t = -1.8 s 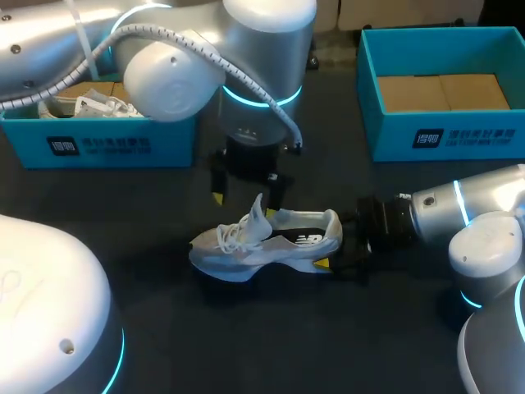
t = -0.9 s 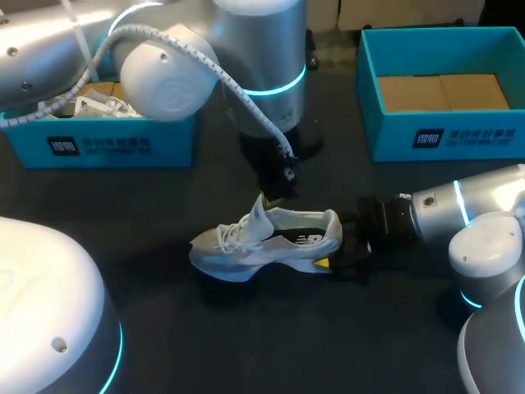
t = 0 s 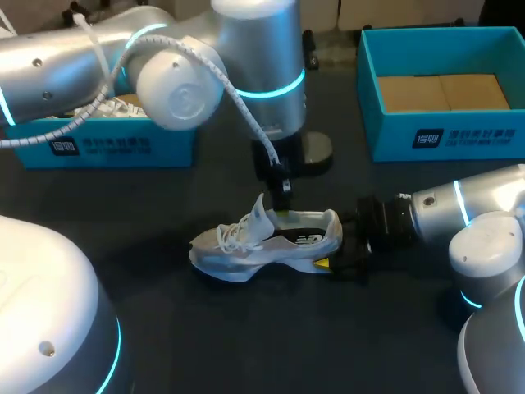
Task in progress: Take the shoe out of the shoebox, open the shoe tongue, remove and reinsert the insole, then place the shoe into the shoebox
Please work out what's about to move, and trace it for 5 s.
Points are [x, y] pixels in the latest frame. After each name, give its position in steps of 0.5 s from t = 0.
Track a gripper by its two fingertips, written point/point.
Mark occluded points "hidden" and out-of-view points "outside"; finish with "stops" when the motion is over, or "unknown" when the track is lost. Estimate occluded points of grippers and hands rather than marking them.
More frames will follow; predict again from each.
robot's left gripper: [282, 213]/[282, 214] [288, 220]/[288, 221] [294, 237]/[294, 238] [299, 240]/[299, 241] [297, 248]/[297, 248] [295, 250]/[294, 254] [298, 239]/[294, 261] [295, 241]/[293, 255] [291, 245]/[291, 247] [290, 244]/[290, 245] [286, 235]/[286, 236]

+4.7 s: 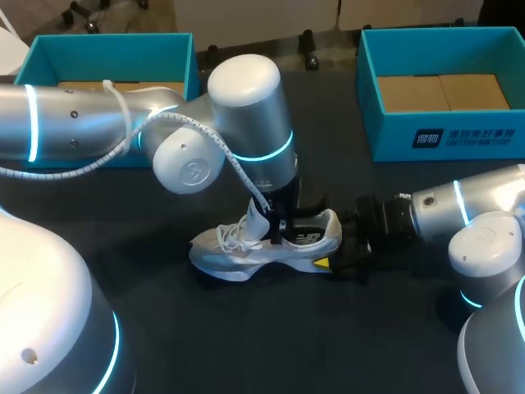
blue and black insole: [271, 241] [271, 238] [271, 235] [271, 231] [274, 229] [285, 231] [287, 233] [289, 234] [289, 234] [290, 233] [294, 230]
robot's left gripper: [288, 242]/[288, 243] [284, 230]/[284, 232] [283, 226]/[283, 227] [284, 221]/[284, 222] [286, 215]/[286, 216] [303, 215]/[302, 221] [302, 214]/[298, 231] [305, 226]/[300, 246] [314, 224]/[312, 246] [321, 217]/[320, 237] [324, 223]/[324, 226]

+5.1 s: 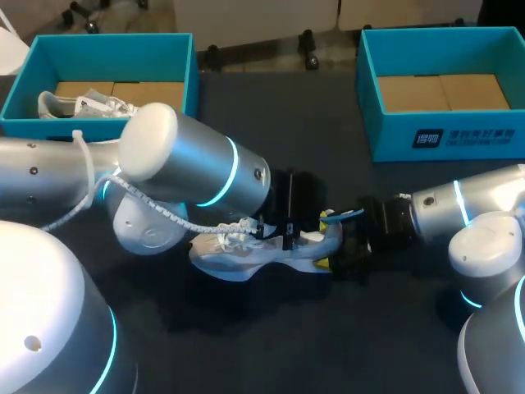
blue and black insole: [295, 229] [313, 216] [322, 198] [324, 174] [325, 155] [330, 150] [357, 128] [360, 109] [357, 99] [330, 118] [316, 131]
robot's left gripper: [324, 222]/[324, 224] [340, 204]/[340, 206] [350, 177]/[350, 179] [360, 141]/[361, 142] [346, 125]/[346, 126] [348, 118]/[348, 119] [375, 81]/[376, 81] [383, 38]/[383, 37] [366, 32]/[366, 30] [334, 54]/[333, 53] [319, 72]/[319, 71]

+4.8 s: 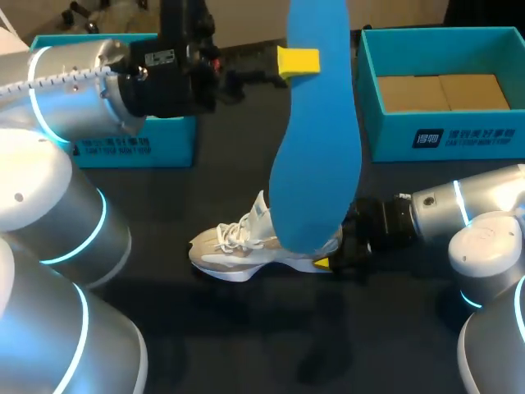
robot's left gripper: [320, 62]/[319, 61] [319, 77]/[318, 75] stops
robot's right gripper: [314, 264]/[313, 232] [314, 264]/[313, 232] [314, 266]/[314, 231] [322, 260]/[322, 225] [324, 250]/[326, 215] [323, 249]/[326, 215] [326, 247]/[323, 210] [326, 248]/[325, 209] [328, 244]/[325, 204] [328, 245]/[322, 205] [327, 249]/[321, 209]

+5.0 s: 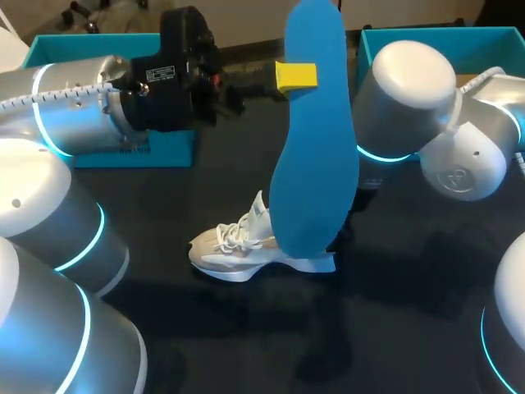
white and beige sneaker: [265, 245] [265, 245] [265, 245] [265, 245] [265, 245] [266, 240] [267, 232] [269, 224] [270, 229] [282, 221] [288, 216]
robot's right gripper: [327, 249]/[321, 209] [326, 249]/[320, 209] [317, 232]/[312, 193] [301, 231]/[294, 196] [292, 228]/[288, 211] [288, 227]/[288, 225] [293, 214]/[293, 212] [294, 212]/[295, 211] [295, 225]/[296, 224] [304, 227]/[305, 227] [307, 227]/[309, 227]

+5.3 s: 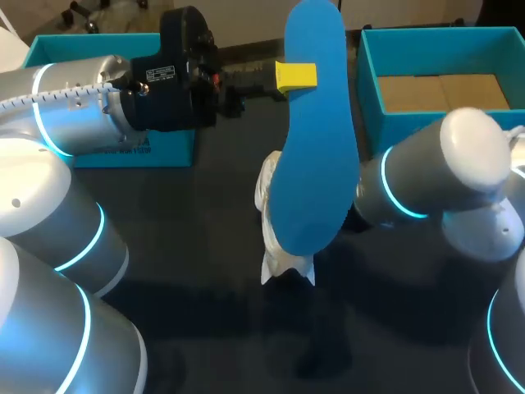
white and beige sneaker: [287, 217] [284, 236] stops
robot's right gripper: [305, 229]/[306, 229] [301, 250]/[303, 250] [304, 252]/[305, 252] [286, 236]/[314, 243] [289, 217]/[322, 230] [294, 208]/[326, 224] [313, 177]/[344, 196] [333, 177]/[361, 200] [350, 162]/[379, 191] [355, 146]/[386, 177] [357, 127]/[390, 159]

